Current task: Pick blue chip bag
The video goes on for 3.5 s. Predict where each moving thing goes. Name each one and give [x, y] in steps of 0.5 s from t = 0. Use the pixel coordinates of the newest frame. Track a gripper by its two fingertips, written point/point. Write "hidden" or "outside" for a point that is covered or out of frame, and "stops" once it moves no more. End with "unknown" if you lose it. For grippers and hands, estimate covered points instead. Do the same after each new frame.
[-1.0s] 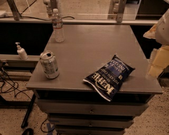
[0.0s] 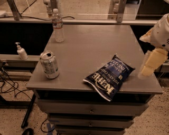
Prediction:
blue chip bag: [109, 77] [109, 77] [109, 77] [109, 77] [109, 78] [116, 72] [125, 59] [131, 49]
robot gripper: [141, 77]/[140, 39] [130, 79]/[133, 46] [120, 82]/[126, 54] [115, 80]/[121, 61] [116, 75]/[121, 64] [123, 66]/[126, 61] [133, 52]/[136, 49] [140, 42]/[143, 39]

